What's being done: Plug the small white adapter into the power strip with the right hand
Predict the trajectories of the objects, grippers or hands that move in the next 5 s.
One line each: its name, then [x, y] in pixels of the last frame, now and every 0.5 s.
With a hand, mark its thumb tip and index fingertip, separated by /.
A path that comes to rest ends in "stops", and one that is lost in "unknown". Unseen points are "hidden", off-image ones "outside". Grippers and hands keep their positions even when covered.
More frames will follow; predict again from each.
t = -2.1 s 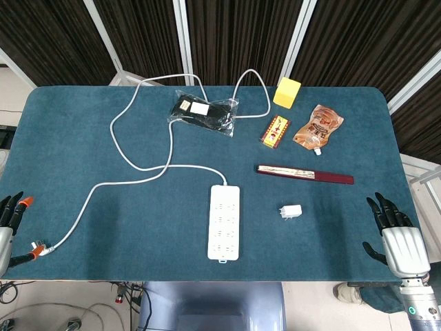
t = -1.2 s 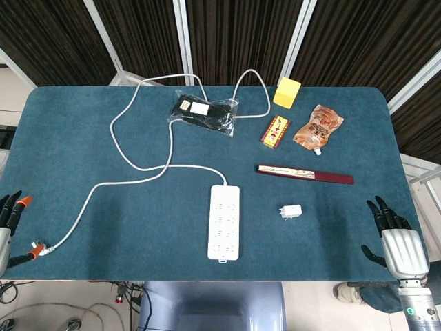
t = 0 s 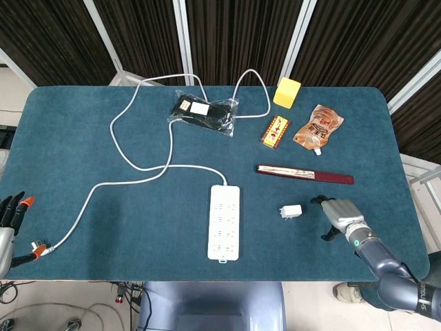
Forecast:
small white adapter: [291, 212] [291, 212] [291, 212] [291, 212] [290, 212] [287, 213] [284, 213] [279, 210] [275, 208] stops
right robot hand: [322, 237]/[311, 201] [327, 239]/[318, 206] [321, 244]/[309, 210] [318, 244]/[305, 210] [312, 245]/[301, 210] [309, 245]/[298, 211] [305, 243]/[294, 212] [303, 239]/[292, 208] [302, 234]/[291, 200] [295, 221]/[289, 185] [281, 223]/[284, 190]

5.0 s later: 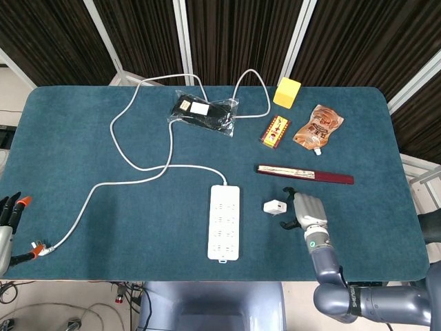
small white adapter: [275, 208] [275, 208] [275, 208] [275, 208] [275, 207] [274, 207] [272, 206] [269, 204] [262, 205] [259, 202] [247, 199]
right robot hand: [281, 223]/[284, 190] [280, 217]/[282, 193] [276, 216]/[278, 195] [274, 215]/[276, 197] [273, 213]/[276, 198] [272, 212]/[275, 199] [270, 212]/[274, 198] [268, 210]/[270, 197] [263, 212]/[262, 197] [260, 208]/[260, 195] [248, 206]/[249, 193]

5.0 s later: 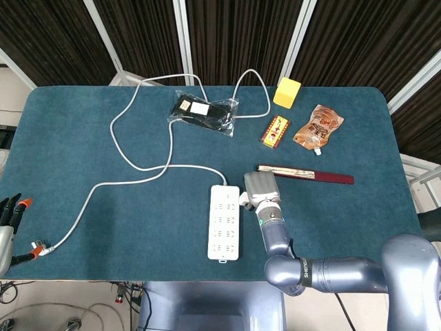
small white adapter: [247, 199] [238, 199] [235, 200] [233, 200] [233, 201] hidden hidden hidden hidden hidden hidden
right robot hand: [247, 205]/[248, 192] [239, 207]/[239, 194] [235, 210]/[235, 194] [234, 210]/[233, 195] [234, 210]/[233, 195] [234, 210]/[232, 195] stops

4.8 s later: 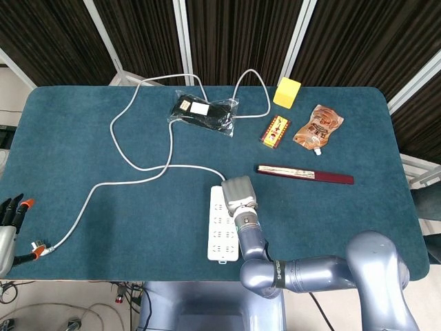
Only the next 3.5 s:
right robot hand: [232, 211]/[229, 197] [232, 211]/[229, 197] [232, 212]/[230, 198] [232, 212]/[230, 199] [233, 213]/[231, 200] [234, 214]/[232, 201] [240, 209]/[232, 170] [291, 201]/[284, 154]

